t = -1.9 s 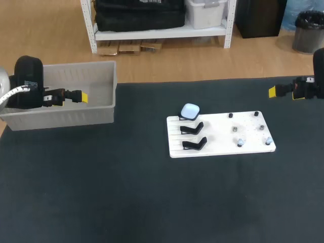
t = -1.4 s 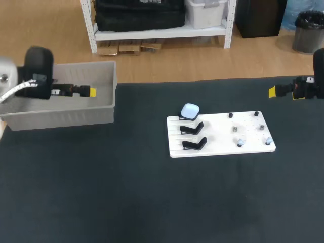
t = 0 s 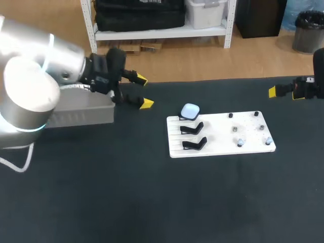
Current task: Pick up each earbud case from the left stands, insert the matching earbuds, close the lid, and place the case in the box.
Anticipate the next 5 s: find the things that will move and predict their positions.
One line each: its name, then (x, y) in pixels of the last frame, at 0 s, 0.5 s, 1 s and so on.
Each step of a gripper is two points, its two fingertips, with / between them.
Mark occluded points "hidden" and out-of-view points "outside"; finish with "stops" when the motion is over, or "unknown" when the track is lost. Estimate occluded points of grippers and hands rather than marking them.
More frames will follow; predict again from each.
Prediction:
light blue earbud case: (190, 111) (190, 111) (190, 111) (190, 111) (190, 111) (190, 111) (190, 111) (190, 111) (190, 111) (190, 110) (191, 99)
robot's left gripper: (146, 83)/(151, 103) (160, 89)/(161, 109) (170, 98)/(168, 118) (176, 103)/(175, 114) (179, 105)/(178, 113) (181, 106)/(181, 114) (184, 108)/(184, 115) (187, 109)/(187, 116) (188, 110)/(188, 117) (189, 110)/(189, 115) (190, 100)/(190, 105)

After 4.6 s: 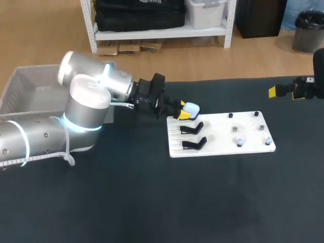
light blue earbud case: (190, 110) (191, 97) (190, 89) (189, 94) (187, 100) (192, 102) stops
robot's left gripper: (189, 110)/(189, 115) (191, 96)/(191, 101) (189, 89)/(189, 95) (189, 89)/(189, 95) (187, 99)/(187, 105) (192, 102)/(192, 108) stops
robot's right gripper: (271, 96)/(293, 98) (271, 96)/(293, 98) (271, 96)/(293, 98) (271, 96)/(293, 98) (269, 97)/(291, 99) (249, 102)/(269, 102) (234, 109)/(254, 104) (216, 109)/(238, 103) (201, 109)/(224, 105) (195, 109)/(218, 107) (196, 108)/(219, 107)

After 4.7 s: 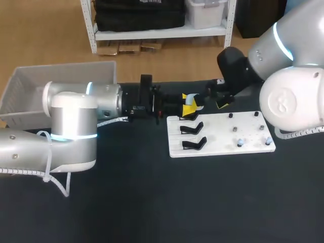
robot's right gripper: (195, 109)/(218, 107) (197, 108)/(220, 107) (197, 107)/(220, 106) (198, 103)/(221, 102) (202, 95)/(225, 90) (235, 103)/(261, 94) (250, 118)/(278, 108) (262, 134)/(284, 123) (261, 141)/(283, 132) (259, 142)/(279, 135) (262, 142)/(277, 137)

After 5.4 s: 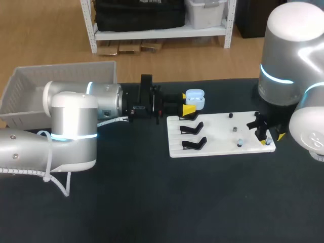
light blue earbud case: (195, 100) (195, 100) (195, 100) (195, 100) (195, 100) (195, 100) (195, 100) (195, 100) (197, 101) (199, 102) (202, 104)
light blue earbud: (269, 140) (270, 140) (270, 141) (271, 141) (271, 139) (261, 127) (249, 112) (237, 97) (232, 93) (230, 91) (225, 91)
robot's left gripper: (194, 102)/(195, 107) (194, 102)/(195, 107) (194, 102)/(195, 107) (194, 102)/(195, 107) (194, 102)/(195, 107) (194, 102)/(195, 107) (194, 102)/(195, 107) (194, 102)/(195, 107) (194, 102)/(195, 107) (197, 103)/(197, 109) (202, 106)/(202, 112)
robot's right gripper: (264, 143)/(276, 139) (266, 143)/(276, 140) (267, 144)/(275, 141) (268, 144)/(275, 142) (269, 143)/(274, 141) (268, 127)/(273, 125) (242, 100)/(248, 98) (233, 98)/(238, 96) (226, 94)/(232, 93) (228, 92)/(234, 93) (224, 93)/(230, 94)

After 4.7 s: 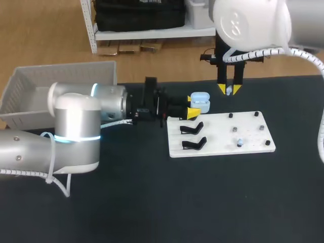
light blue earbud: (229, 91) (223, 92) (219, 93) (217, 93) (215, 94) (211, 96) (208, 99) (207, 100) (206, 100) (207, 101) (207, 103)
robot's right gripper: (228, 93)/(234, 93) (222, 93)/(228, 95) (219, 95)/(224, 96) (218, 95)/(223, 97) (216, 96)/(221, 98) (211, 98)/(216, 100) (208, 101)/(213, 103) (207, 101)/(212, 103) (207, 102)/(211, 104) (207, 103)/(212, 105) (208, 105)/(212, 107)

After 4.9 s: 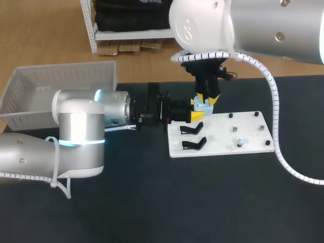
robot's right gripper: (208, 104)/(212, 106) (208, 106)/(212, 108) (204, 99)/(217, 105) (225, 107)/(242, 110) (236, 121)/(252, 125) (239, 130)/(253, 134) (247, 133)/(247, 133) (247, 132)/(247, 132) (242, 131)/(254, 135) (232, 136)/(264, 143) (231, 140)/(260, 147)

